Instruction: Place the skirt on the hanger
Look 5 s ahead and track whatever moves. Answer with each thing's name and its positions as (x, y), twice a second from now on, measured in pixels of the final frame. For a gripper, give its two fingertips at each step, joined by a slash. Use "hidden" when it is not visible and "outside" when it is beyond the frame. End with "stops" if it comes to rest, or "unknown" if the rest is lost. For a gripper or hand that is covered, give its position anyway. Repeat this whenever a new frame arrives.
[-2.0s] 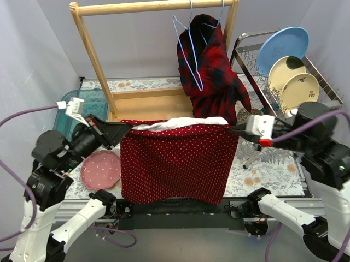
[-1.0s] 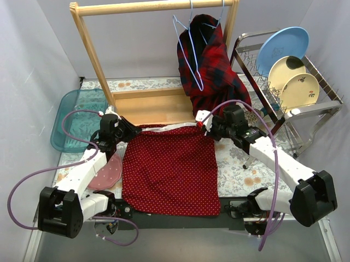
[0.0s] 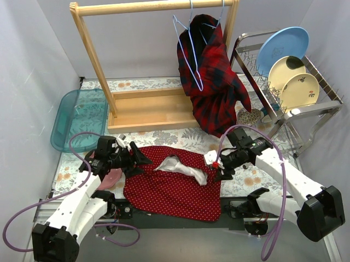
light blue wire hanger: (189, 46) (189, 46) (189, 46) (189, 46) (189, 46) (189, 46) (189, 46) (189, 46) (186, 46) (180, 45) (183, 88)
robot's left gripper: (143, 171)/(152, 162) (141, 157)/(154, 151) (144, 168)/(161, 165) (144, 169)/(157, 168) (148, 164)/(150, 164) (142, 169)/(155, 168) (133, 134)/(154, 136) (130, 139)/(151, 141) (130, 139)/(151, 141) (129, 138)/(150, 140) (127, 135)/(147, 137)
robot's right gripper: (214, 180)/(210, 170) (205, 165)/(204, 156) (203, 175)/(203, 166) (205, 171)/(205, 168) (208, 161)/(208, 161) (211, 176)/(210, 168) (204, 81)/(210, 70) (185, 49)/(196, 41) (188, 46)/(188, 46) (184, 43)/(184, 43) (191, 83)/(191, 83)

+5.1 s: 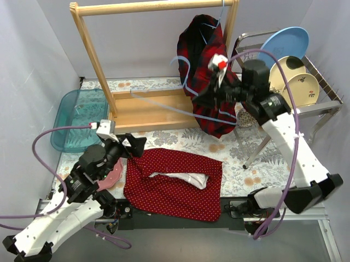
light blue wire hanger: (184, 99) (178, 168) (175, 177) (174, 178) (173, 174) (173, 169) (173, 169) (173, 169) (173, 169) (174, 167) (174, 165)
robot's left gripper: (126, 134)/(146, 137) (136, 143)/(150, 150) (143, 157)/(155, 162) (149, 165)/(160, 164) (146, 168)/(156, 164) (144, 171)/(154, 165) (139, 179)/(152, 170) (142, 174)/(152, 167) (139, 176)/(151, 168) (145, 172)/(146, 171) (136, 152)/(137, 152)
robot's right gripper: (191, 99)/(191, 99) (187, 164)/(187, 164) (183, 174)/(183, 174) (182, 177)/(182, 177) (180, 175)/(180, 175) (179, 167)/(179, 167) (180, 167)/(180, 167) (180, 167)/(180, 167) (180, 167)/(180, 167) (181, 166)/(181, 166) (182, 164)/(182, 164)

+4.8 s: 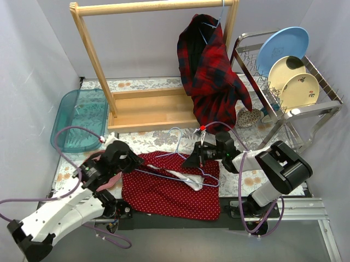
red polka-dot skirt: (172, 186) (170, 186) (168, 187) (167, 187) (167, 187) (167, 187) (167, 187) (168, 189) (168, 190) (173, 193) (174, 193)
robot's left gripper: (142, 160)/(143, 160) (132, 155)/(133, 154) (137, 165)/(146, 157) (163, 173)/(177, 173) (176, 169)/(192, 176) (180, 171)/(190, 176) (183, 174)/(184, 175) (185, 168)/(186, 169) (190, 169)/(191, 170) (197, 180)/(199, 182) (183, 190)/(188, 195)

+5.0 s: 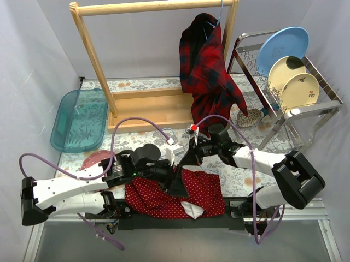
red polka-dot skirt: (174, 193) (174, 193) (174, 193) (175, 194) (175, 193) (178, 189) (188, 176) (194, 173) (194, 173) (188, 175) (182, 177)
light blue wire hanger: (172, 163) (172, 163) (172, 163) (172, 163) (172, 162) (175, 159) (182, 153) (191, 152) (192, 151) (188, 149) (185, 148)
robot's left gripper: (183, 190)/(188, 195) (197, 191)/(212, 200) (201, 192)/(202, 193) (202, 208)/(203, 209) (194, 203)/(201, 209) (158, 168)/(170, 178) (158, 157)/(176, 172) (158, 138)/(176, 151) (170, 143)/(183, 160) (175, 154)/(177, 157) (168, 156)/(168, 157)
robot's right gripper: (179, 163)/(179, 163) (179, 162)/(179, 162) (179, 162)/(179, 162) (180, 162)/(180, 162) (180, 161)/(180, 161) (182, 158)/(182, 158) (190, 151)/(190, 151) (200, 151)/(200, 151) (201, 150)/(201, 150) (200, 144)/(200, 144) (198, 149)/(197, 144)

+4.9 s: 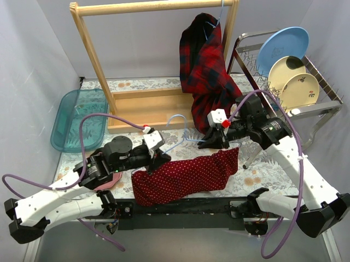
red polka-dot skirt: (183, 177) (175, 175) (173, 163) (174, 147) (173, 131) (172, 127) (172, 128) (177, 134) (179, 130) (178, 122) (180, 98)
light blue wire hanger: (185, 147) (179, 149) (176, 135) (175, 116) (174, 101) (172, 98) (173, 99) (175, 99) (176, 98) (178, 90) (181, 61)
robot's left gripper: (170, 157)/(171, 158) (161, 154)/(161, 155) (153, 141)/(160, 150) (133, 124)/(152, 136) (181, 165)/(196, 177) (187, 155)/(204, 163) (190, 150)/(191, 150) (190, 167)/(191, 167) (187, 178)/(196, 185) (157, 151)/(177, 157) (141, 139)/(163, 144)
robot's right gripper: (197, 147)/(197, 144) (199, 151)/(197, 147) (199, 145)/(199, 145) (200, 132)/(200, 132) (193, 117)/(193, 117) (192, 116)/(192, 116) (191, 118)/(191, 118) (193, 115)/(193, 115) (194, 115)/(194, 115) (194, 113)/(194, 113) (196, 84)/(196, 84)

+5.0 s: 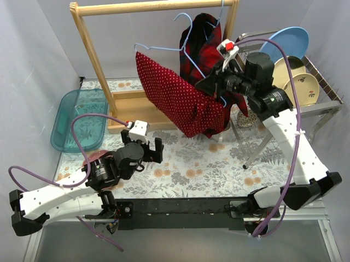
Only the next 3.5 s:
red polka-dot skirt: (180, 98) (180, 71) (176, 76) (178, 79) (173, 77) stops
light blue wire hanger: (181, 61) (188, 33) (179, 42) (180, 46) stops
robot's left gripper: (141, 139)/(163, 144) (134, 141)/(156, 145) (135, 142)/(157, 146) (134, 142)/(156, 145) (133, 141)/(154, 144) (134, 128)/(157, 132) (133, 107)/(157, 108) (128, 99)/(151, 100)
robot's right gripper: (196, 84)/(196, 84) (194, 56)/(194, 56) (184, 64)/(184, 64) (181, 70)/(190, 67) (196, 87)/(210, 69) (220, 99)/(236, 80) (244, 93)/(268, 79) (261, 82)/(290, 76)

